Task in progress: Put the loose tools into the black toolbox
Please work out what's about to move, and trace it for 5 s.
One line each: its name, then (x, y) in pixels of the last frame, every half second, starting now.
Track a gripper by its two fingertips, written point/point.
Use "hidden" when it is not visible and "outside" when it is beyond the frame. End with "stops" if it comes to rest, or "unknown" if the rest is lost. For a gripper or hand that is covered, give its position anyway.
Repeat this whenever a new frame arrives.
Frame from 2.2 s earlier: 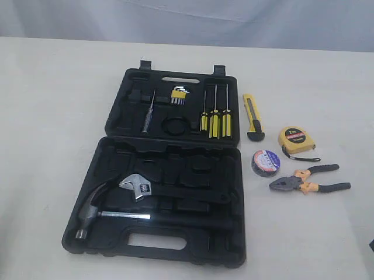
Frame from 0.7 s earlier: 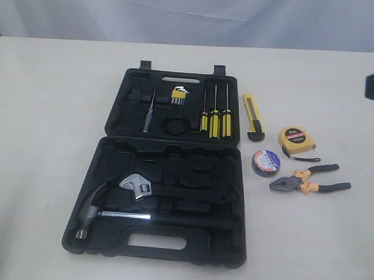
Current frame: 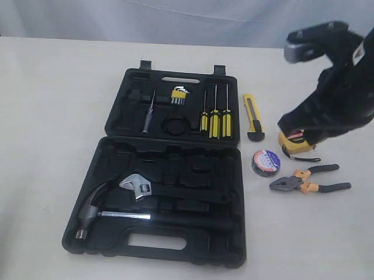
black electrical tape roll: (266, 163) (266, 163) (266, 163) (266, 163) (266, 163) (265, 163) (266, 156) (232, 125) (182, 110) (176, 120) (178, 124)
robot's right gripper: (309, 138)/(309, 138) (280, 155)/(292, 151) (260, 155)/(297, 144) (252, 165)/(287, 155) (249, 166)/(283, 157) (252, 165)/(279, 158) (254, 158)/(281, 151) (210, 87)/(240, 79) (168, 114)/(192, 105) (164, 123)/(188, 114) (166, 128)/(191, 118)

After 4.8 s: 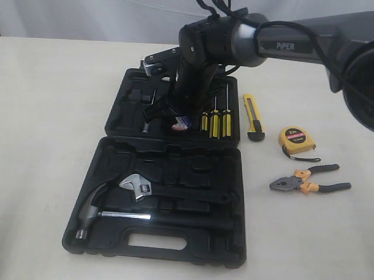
robot's right gripper: (166, 127)/(190, 118) (163, 129)/(194, 117) (176, 118)/(182, 115) (176, 124)/(176, 124) (169, 122)/(169, 122) (169, 126)/(169, 126) (173, 123)/(173, 123) (173, 93)/(173, 93) (275, 83)/(275, 82) (279, 108)/(279, 108) (254, 104)/(261, 104)

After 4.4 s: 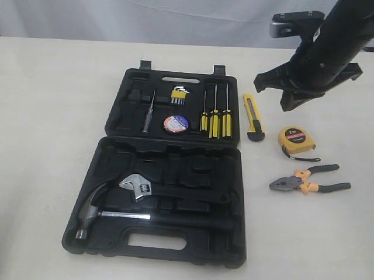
yellow utility knife: (253, 117) (253, 117) (253, 117) (256, 118) (262, 98) (201, 63) (127, 58) (127, 88) (125, 100) (125, 104) hidden
robot's right gripper: (284, 107)/(284, 107) (259, 102)/(260, 102) (244, 107)/(269, 104) (249, 123)/(265, 121) (254, 112)/(268, 110) (209, 52)/(227, 53) (125, 44)/(145, 49) (124, 83)/(140, 87) (116, 100)/(132, 104) (116, 104)/(132, 107) (122, 106)/(137, 108)

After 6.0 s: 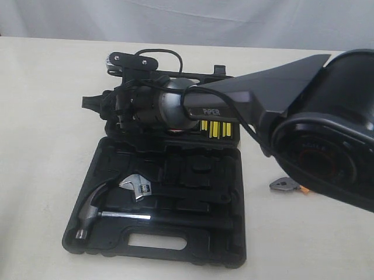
robot's right gripper: (114, 107)/(142, 111) (111, 108)/(135, 110) (142, 102)/(142, 102) (126, 104)/(126, 104) (127, 112)/(127, 112) (134, 75)/(134, 75) (256, 67)/(256, 67) (309, 129)/(311, 129) (275, 129)/(318, 125) (271, 129)/(311, 123) (285, 148)/(316, 142)

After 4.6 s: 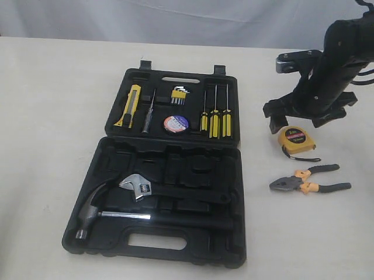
yellow tape measure: (296, 140) (301, 135) (277, 115) (165, 124) (132, 122) (121, 139) (119, 148) (117, 149) (116, 151) (117, 156) (117, 157)
robot's right gripper: (274, 130)/(314, 124) (285, 148)/(316, 142) (262, 116)/(300, 111) (145, 129)/(190, 124) (112, 125)/(152, 126) (101, 144)/(141, 147) (98, 153)/(137, 155) (94, 150)/(132, 150) (90, 151)/(136, 152) (113, 132)/(114, 132) (117, 147)/(117, 146)

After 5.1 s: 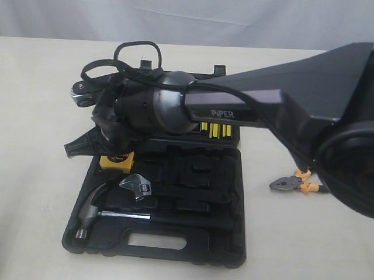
orange and black pliers: (310, 180) (310, 180) (310, 180) (310, 180) (310, 180) (310, 180) (310, 180) (310, 179) (311, 177) (311, 175) (284, 157)
robot's right gripper: (116, 145)/(116, 145) (121, 150)/(121, 150) (134, 140)/(134, 140) (215, 80)/(215, 80) (308, 93)/(308, 93) (303, 139)/(303, 139) (312, 167)/(307, 153) (298, 193)/(286, 159) (292, 200)/(282, 175) (291, 194)/(285, 178) (239, 162)/(235, 144)

